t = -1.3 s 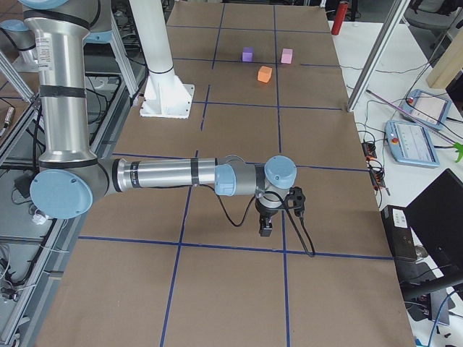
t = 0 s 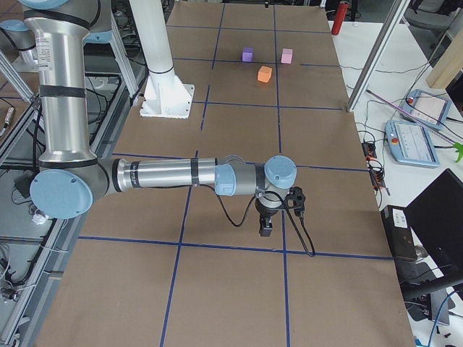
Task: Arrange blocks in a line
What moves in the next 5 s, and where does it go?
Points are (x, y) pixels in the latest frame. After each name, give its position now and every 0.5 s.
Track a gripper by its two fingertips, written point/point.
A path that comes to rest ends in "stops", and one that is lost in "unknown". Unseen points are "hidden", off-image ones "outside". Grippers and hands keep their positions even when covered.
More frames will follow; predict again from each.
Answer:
orange block: (265, 74) (265, 74) (265, 74) (265, 74) (265, 74) (265, 72) (265, 68) (266, 61) (266, 57) stops
right gripper: (266, 8)/(267, 4) (266, 32)/(267, 28) (265, 55)/(268, 50) (265, 63)/(267, 58) (264, 72)/(267, 66) (264, 75)/(266, 69) (265, 70)/(266, 65) (266, 63)/(267, 58) (269, 55)/(270, 50) (271, 51)/(272, 46) (273, 45)/(273, 40)

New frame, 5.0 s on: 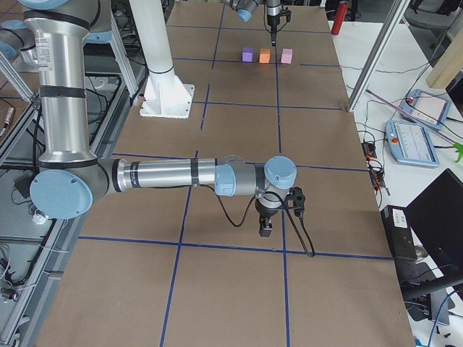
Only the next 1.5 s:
right gripper: (273, 46)/(273, 41) (269, 23)/(269, 18) (265, 8)/(266, 4) outside

